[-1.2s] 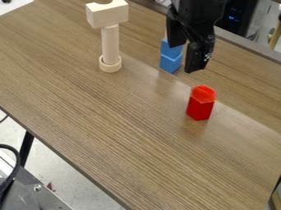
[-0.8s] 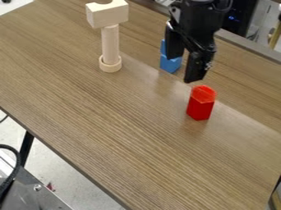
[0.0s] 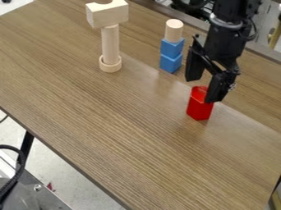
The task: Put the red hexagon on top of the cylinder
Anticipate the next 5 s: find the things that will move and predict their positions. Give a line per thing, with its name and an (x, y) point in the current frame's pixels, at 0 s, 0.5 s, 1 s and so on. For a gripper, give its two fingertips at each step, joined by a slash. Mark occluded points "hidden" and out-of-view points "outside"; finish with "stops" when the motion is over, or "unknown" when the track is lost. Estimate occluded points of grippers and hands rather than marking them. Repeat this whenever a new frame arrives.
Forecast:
red hexagonal block: (201, 103) (202, 103) (204, 104) (212, 70) (223, 14) (199, 8) (184, 2) (183, 7) (180, 8) (179, 12) (179, 13)
black robot gripper: (193, 79)/(212, 100) (196, 85)/(214, 106) (194, 92)/(211, 112) (201, 61)/(218, 80) (213, 6)/(233, 24) (189, 1)/(208, 17) (174, 0)/(194, 11) (171, 2)/(193, 14) (168, 4)/(190, 16) (167, 8)/(189, 19) (167, 9)/(189, 21)

